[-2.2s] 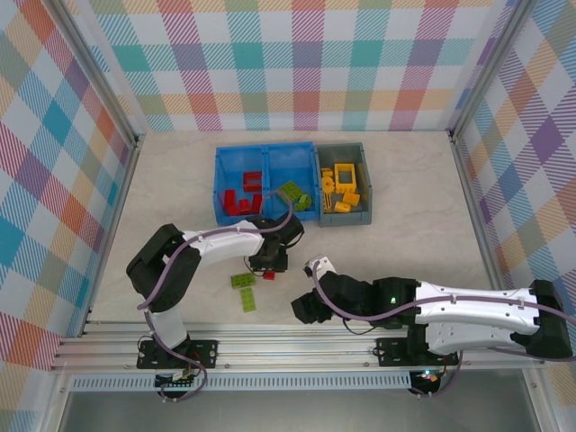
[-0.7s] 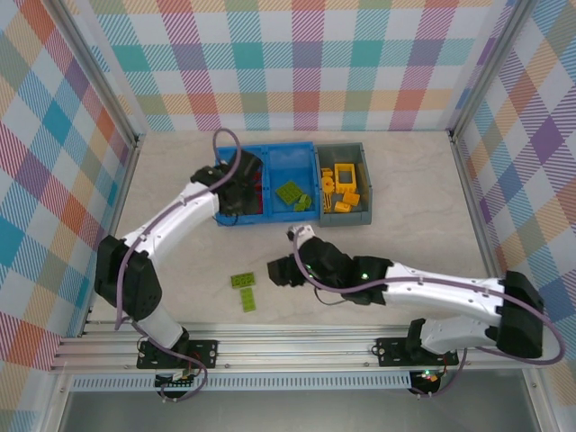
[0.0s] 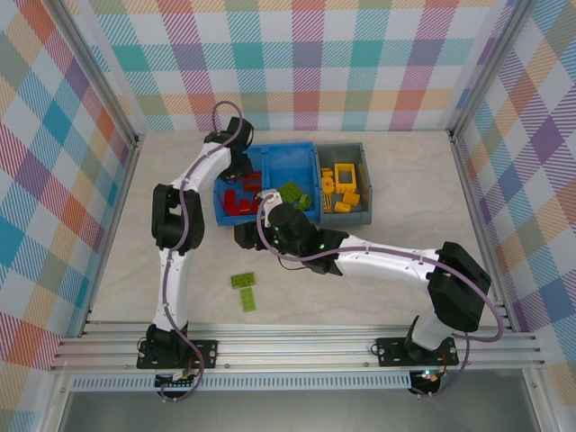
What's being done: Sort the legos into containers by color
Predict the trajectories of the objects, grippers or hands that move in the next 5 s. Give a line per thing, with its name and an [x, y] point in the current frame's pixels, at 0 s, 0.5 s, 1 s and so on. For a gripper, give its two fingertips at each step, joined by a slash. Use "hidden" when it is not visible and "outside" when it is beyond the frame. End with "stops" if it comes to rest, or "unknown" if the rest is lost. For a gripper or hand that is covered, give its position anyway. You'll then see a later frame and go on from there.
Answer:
flat green lego brick: [248, 300] [248, 300] [248, 300] hidden [250, 301] [250, 301] hidden [286, 196] [277, 179] stops
robot's left gripper: [230, 175]/[239, 173] [228, 176]/[242, 172] [201, 183]/[219, 175] [165, 262]/[182, 252] [157, 273]/[174, 263] [160, 275]/[176, 264] [193, 273]/[205, 262] [245, 238]/[260, 229] [272, 215]/[289, 210] [256, 220]/[274, 216] [234, 272]/[250, 259]
robot's right gripper: [236, 228]/[255, 222] [241, 238]/[260, 232] [238, 281]/[256, 271] [240, 305]/[258, 299] [244, 302]/[260, 297] [249, 299]/[258, 297] [281, 265]/[290, 265] [279, 181]/[286, 182] [273, 176]/[282, 179] [270, 171]/[284, 175] [275, 196]/[293, 192]

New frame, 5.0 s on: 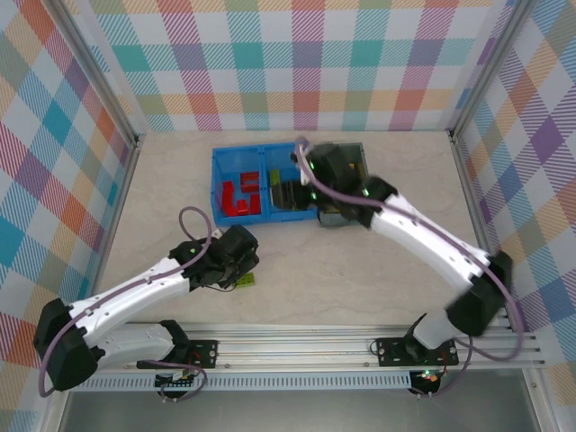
studded green lego brick: [242, 280] hidden hidden hidden hidden [288, 169] hidden hidden [301, 177] stops
robot's left gripper: [234, 272]/[250, 259] [245, 288]/[253, 264] [243, 288]/[250, 267] [243, 287]/[246, 276] [250, 244]/[255, 235] [278, 174]/[285, 167] [287, 169]/[294, 163] [293, 179]/[300, 173] [291, 179]/[302, 170] [271, 155]/[284, 143] [204, 241]/[233, 230]
robot's right gripper: [275, 194]/[293, 190] [287, 280]/[301, 263] [281, 287]/[295, 270] [281, 286]/[295, 268] [295, 260]/[314, 247] [294, 200]/[316, 196] [304, 176]/[325, 178] [304, 177]/[325, 180] [305, 180]/[326, 183] [320, 186]/[342, 187] [336, 223]/[370, 218]

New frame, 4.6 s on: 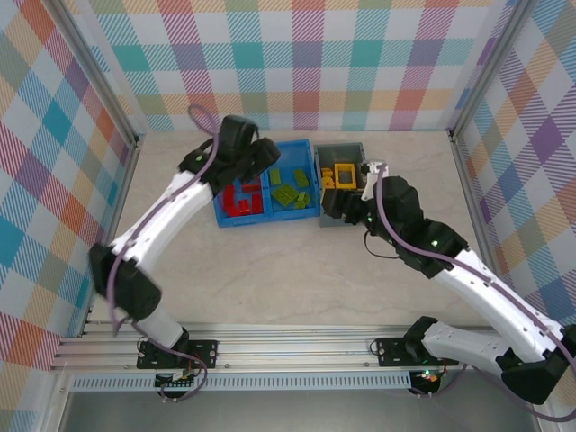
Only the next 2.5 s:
robot's left gripper: [259, 166]/[274, 154] [198, 253]/[228, 244] [151, 246]/[188, 234] [159, 249]/[191, 239] [174, 222]/[204, 215] [177, 219]/[207, 214]
robot's right gripper: [326, 191]/[349, 192] [341, 231]/[374, 226] [396, 213]/[432, 224] [386, 228]/[418, 231] [382, 214]/[412, 215] [382, 208]/[413, 210]

